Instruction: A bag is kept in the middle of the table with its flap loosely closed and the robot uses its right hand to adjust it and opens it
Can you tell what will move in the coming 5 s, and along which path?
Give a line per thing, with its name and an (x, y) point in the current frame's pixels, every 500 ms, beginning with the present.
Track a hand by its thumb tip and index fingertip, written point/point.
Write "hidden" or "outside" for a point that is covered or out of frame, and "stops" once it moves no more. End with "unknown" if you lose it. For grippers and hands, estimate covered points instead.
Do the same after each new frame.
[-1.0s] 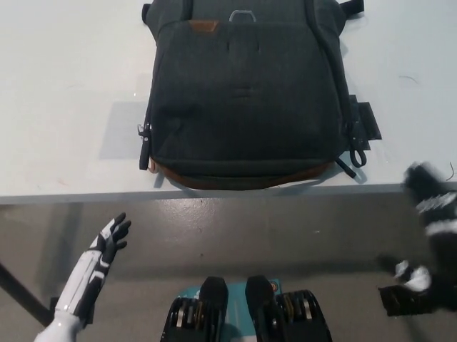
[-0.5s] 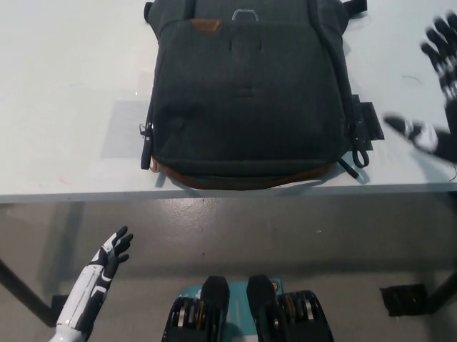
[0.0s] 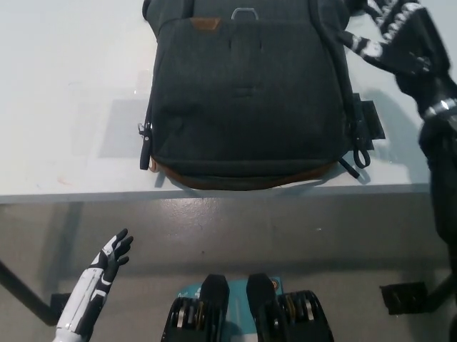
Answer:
dark gray backpack: (248, 91) (245, 92) (243, 93) (243, 94) (245, 93) (251, 93) (262, 103) (260, 126) (255, 158) (253, 164) (253, 164)
left robot hand: (128, 259)/(126, 230) (128, 259)/(126, 230) (128, 257)/(126, 228) (129, 250)/(127, 222) (130, 249)/(129, 221) (131, 247)/(130, 219) (132, 242)/(131, 213) (131, 236)/(131, 208) (131, 227)/(132, 199) stops
right robot hand: (339, 36)/(359, 4) (300, 33)/(316, 11) (284, 69)/(310, 24) (290, 112)/(315, 60) (301, 96)/(323, 66) (314, 98)/(338, 73) (321, 162)/(348, 132) (316, 247)/(338, 200) (304, 325)/(309, 245) (354, 304)/(387, 220) (345, 305)/(388, 234)

